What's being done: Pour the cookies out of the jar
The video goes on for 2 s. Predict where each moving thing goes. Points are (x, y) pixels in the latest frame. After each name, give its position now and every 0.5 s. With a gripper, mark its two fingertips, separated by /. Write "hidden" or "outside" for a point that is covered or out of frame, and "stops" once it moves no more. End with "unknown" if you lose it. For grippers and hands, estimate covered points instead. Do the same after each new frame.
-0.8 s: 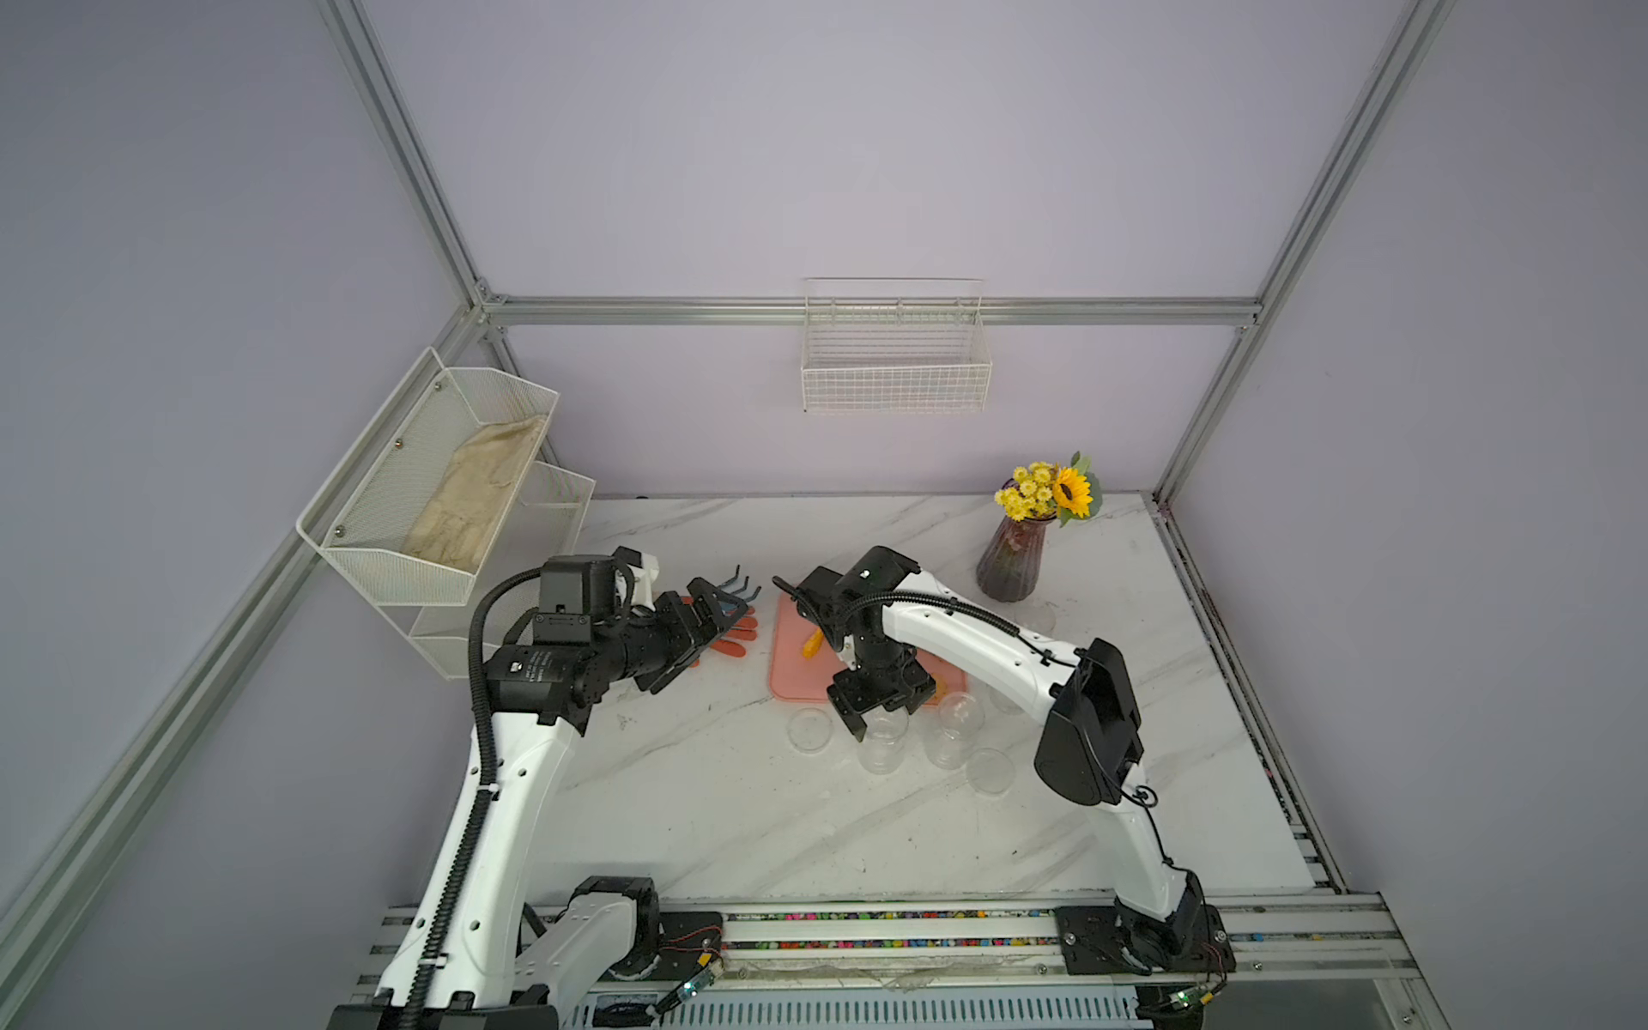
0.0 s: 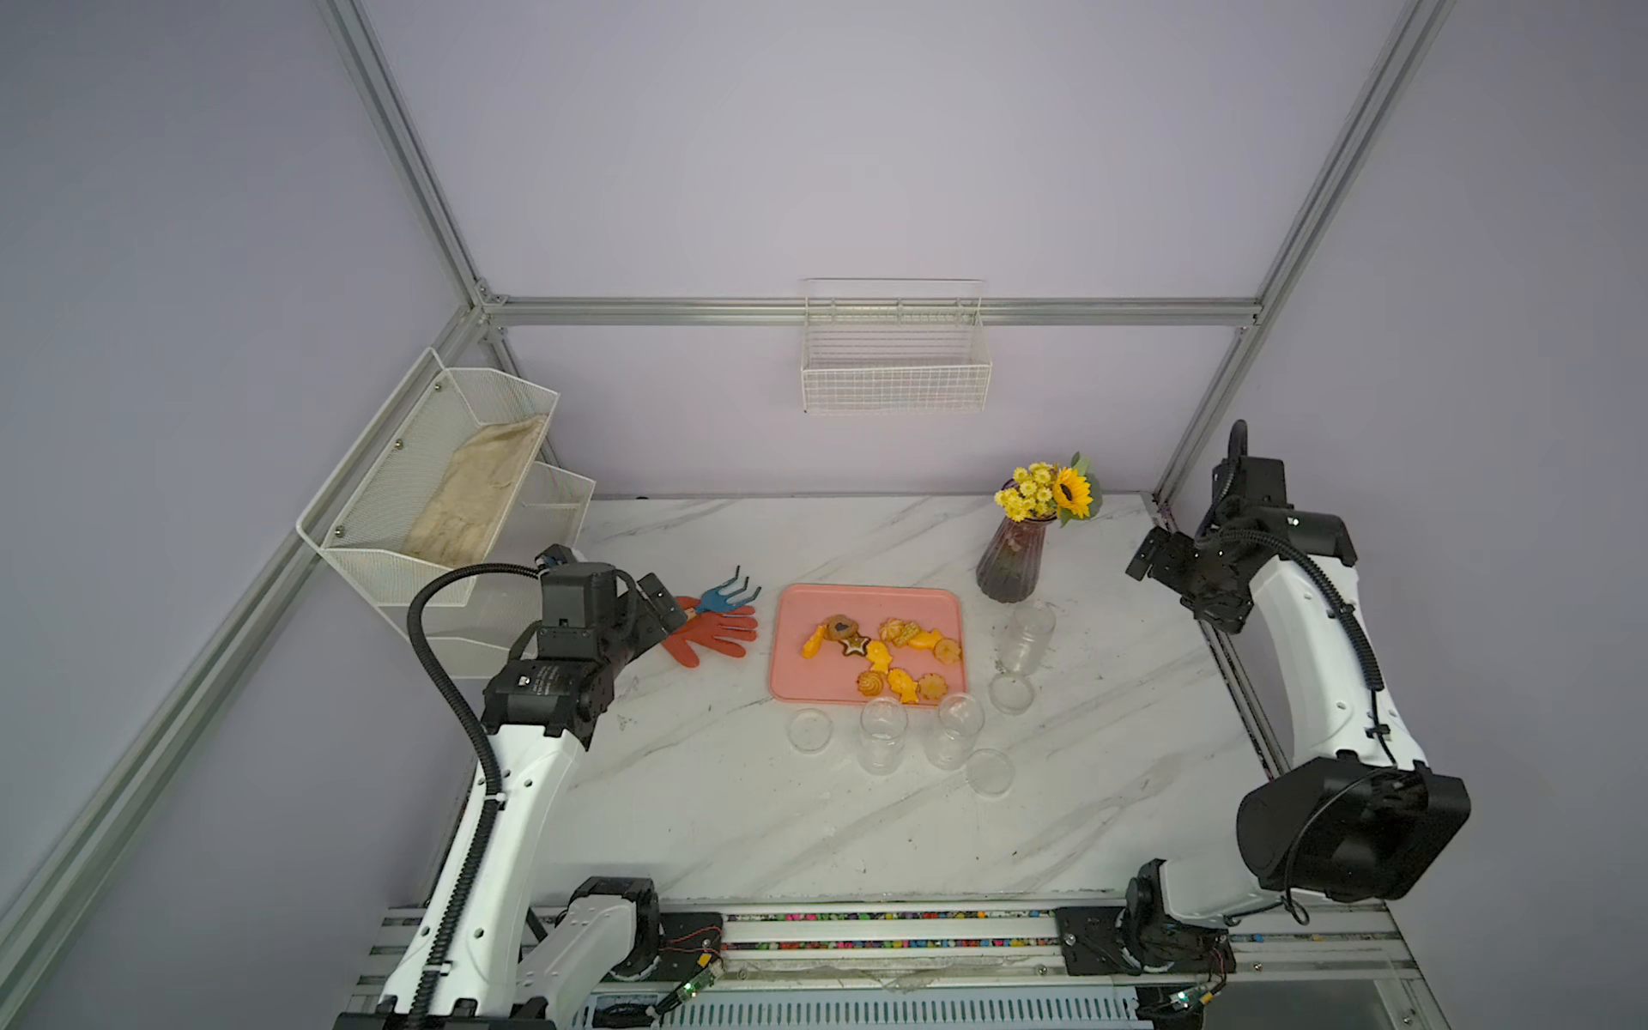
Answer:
robot's left gripper: (603, 636)/(667, 594) (580, 642)/(649, 615) (602, 635)/(668, 620) (630, 647)/(693, 643) (628, 639)/(692, 635)
robot's right gripper: (1131, 571)/(1195, 609) (1096, 623)/(1149, 651) (1062, 637)/(1116, 650) (1040, 629)/(1097, 634) (1041, 630)/(1099, 634)

